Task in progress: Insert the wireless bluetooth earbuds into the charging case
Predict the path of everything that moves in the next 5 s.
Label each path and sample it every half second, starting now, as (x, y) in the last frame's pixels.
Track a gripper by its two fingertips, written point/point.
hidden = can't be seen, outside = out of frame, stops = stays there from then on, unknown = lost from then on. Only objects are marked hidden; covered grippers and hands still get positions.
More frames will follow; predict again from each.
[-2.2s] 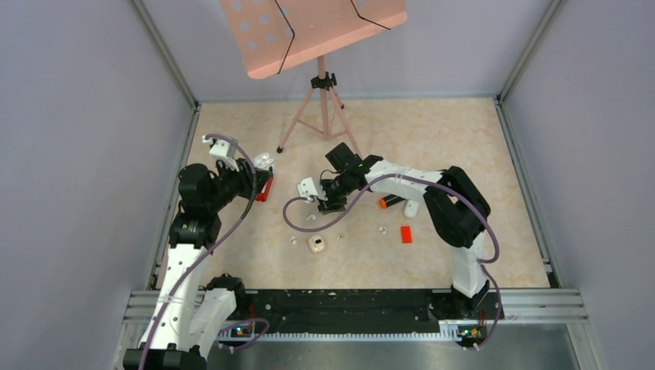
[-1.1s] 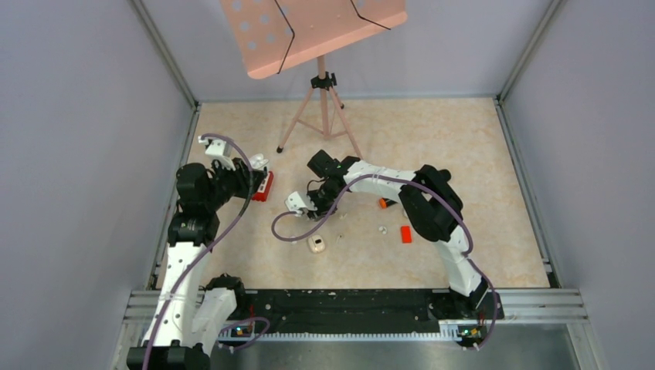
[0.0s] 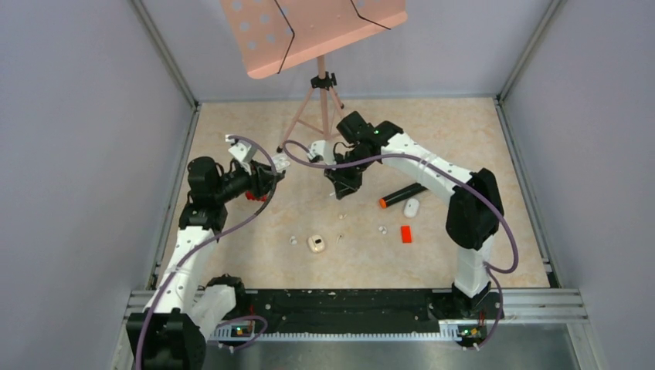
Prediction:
white charging case: (280, 162) (303, 176) (316, 181) (319, 182) (321, 182) stops
white earbud: (333, 195) (339, 183) (332, 186) (330, 185) stops
robot's left gripper: (279, 170)/(283, 174) (299, 181)/(302, 187) (313, 184)/(315, 191) (316, 186)/(318, 193) (317, 186)/(319, 192) (318, 185)/(320, 191) (319, 184)/(321, 191) (321, 187)/(323, 194) (321, 186)/(323, 193) stops
robot's right gripper: (338, 197)/(338, 194) (344, 184)/(346, 182) (336, 185)/(338, 184) (334, 185)/(336, 184) (333, 186)/(335, 185) (333, 186)/(335, 185) (333, 186)/(336, 185) (335, 189)/(337, 188) (334, 187)/(337, 186) (333, 186)/(336, 185) (332, 183)/(345, 174)

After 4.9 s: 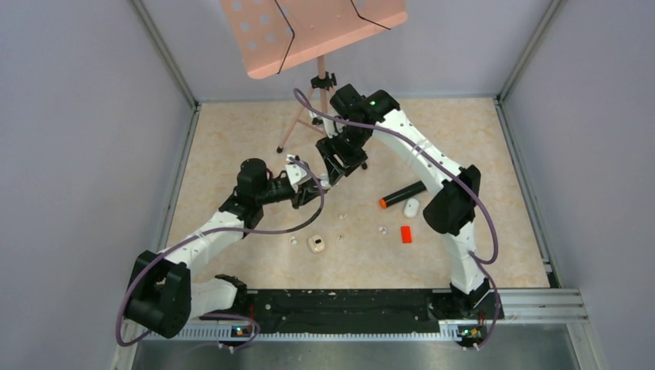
white charging case: (323, 182) (331, 175) (332, 171) (332, 170) (331, 170) (331, 171) (331, 170) (330, 167) (332, 188) (330, 202) (329, 208)
robot's left gripper: (325, 184)/(327, 190) (330, 182)/(332, 188) (332, 172)/(334, 178) (332, 174)/(333, 181) (332, 174)/(333, 181) (332, 174)/(333, 181) (331, 174)/(333, 180) (329, 170)/(332, 176) (327, 187)/(330, 192) (326, 209)/(330, 210) (306, 203)/(325, 210)
robot's right gripper: (332, 184)/(344, 176) (352, 165)/(360, 153) (344, 168)/(349, 150) (339, 172)/(343, 154) (340, 173)/(344, 154) (339, 175)/(344, 158) (335, 178)/(339, 159) (337, 180)/(337, 160) (364, 186)/(370, 164) (375, 202)/(384, 183) (374, 202)/(382, 182)

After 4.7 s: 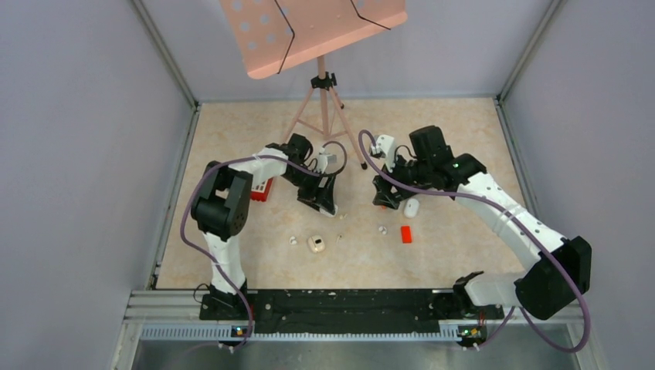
beige charging case: (316, 243) (316, 243) (316, 243) (316, 243) (316, 243) (316, 243) (316, 245) (322, 231) (332, 198) (339, 161) (338, 145)
robot's left gripper: (319, 209)/(333, 213) (287, 195)/(310, 206) (251, 207)/(278, 205) (244, 208)/(269, 202) (239, 209)/(262, 201) (244, 202)/(265, 195) (246, 197)/(267, 191) (249, 195)/(268, 189) (292, 163)/(307, 173) (330, 152)/(336, 162) (340, 147)/(344, 155)
robot's right gripper: (374, 201)/(383, 181) (366, 200)/(370, 181) (326, 215)/(319, 198) (324, 229)/(311, 215) (321, 253)/(305, 240) (322, 255)/(307, 243) (325, 251)/(312, 238) (320, 247)/(314, 237) (345, 174)/(344, 159) (351, 152)/(354, 136) (342, 155)/(345, 139)

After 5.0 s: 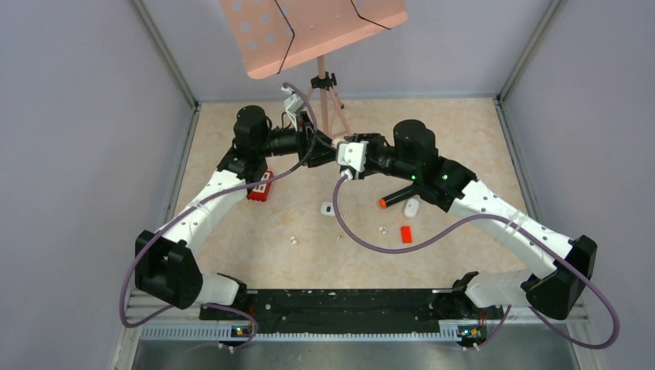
beige charging case: (338, 144) (338, 153) (339, 162) (339, 163) (340, 163) (341, 163) (343, 164) (336, 160) (322, 152) (303, 148) (287, 151)
robot's left gripper: (341, 147)/(344, 154) (344, 150)/(345, 154) (341, 165)/(342, 172) (344, 165)/(345, 173) (343, 163)/(345, 171) (344, 165)/(345, 172) (343, 168)/(345, 174) (343, 169)/(345, 175) (328, 163)/(331, 168) (301, 157)/(305, 160) (287, 161)/(292, 163)
robot's right gripper: (342, 155)/(344, 138) (341, 164)/(345, 137) (350, 171)/(351, 152) (346, 169)/(346, 164) (348, 164)/(348, 160) (349, 166)/(350, 155) (350, 160)/(352, 150) (349, 154)/(352, 143) (372, 164)/(375, 157) (364, 206)/(367, 202) (346, 229)/(347, 223)

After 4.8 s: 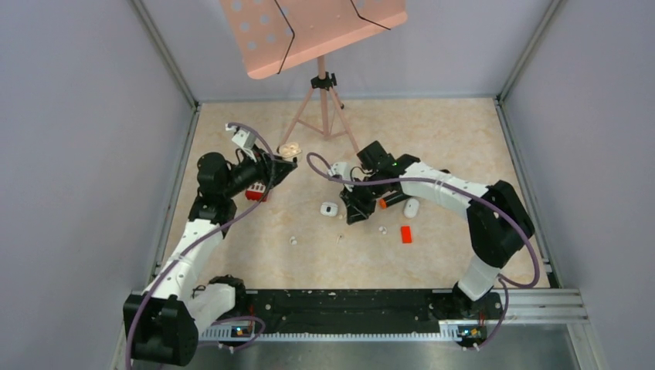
beige charging case: (290, 150) (281, 153) (280, 155) (281, 157) (285, 160) (299, 170) (310, 170) (320, 169) stops
robot's left gripper: (291, 160)/(295, 163) (282, 163)/(287, 165) (281, 166)/(286, 168) (281, 166)/(285, 168) (281, 167)/(286, 168) (296, 177)/(300, 181) (320, 178)/(324, 184) (324, 177)/(327, 182) stops
robot's right gripper: (348, 222)/(350, 217) (349, 246)/(348, 238) (342, 236)/(342, 226) (342, 241)/(341, 232) (340, 239)/(340, 236) (351, 204)/(350, 200) (365, 172)/(364, 169) (352, 154)/(352, 151) (338, 155)/(338, 152) (338, 161)/(338, 158) (338, 161)/(337, 158)

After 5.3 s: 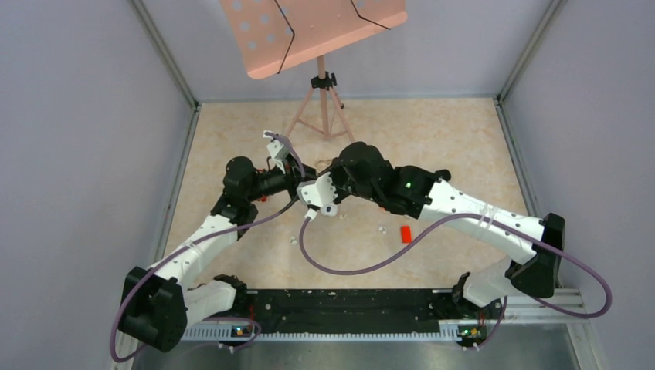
beige charging case: (323, 166) (324, 165) (324, 164) (321, 168) (313, 175) (301, 171) (292, 168) (289, 167) stops
beige earbud: hidden hidden hidden (323, 170) (315, 177) (303, 173) (294, 170) (291, 169) stops
robot's left gripper: (325, 174)/(328, 179) (324, 170)/(328, 175) (324, 169)/(327, 174) (319, 175)/(322, 180) (311, 183)/(315, 188) (298, 180)/(303, 183) (289, 176)/(294, 179) stops
robot's right gripper: (335, 164)/(334, 160) (335, 167)/(331, 159) (344, 164)/(340, 136) (379, 166)/(384, 161) (400, 171)/(405, 170) (357, 197)/(358, 192) (354, 200)/(353, 195) (349, 203)/(347, 197) (346, 213)/(344, 207) (345, 219)/(343, 213) (341, 222)/(339, 214)

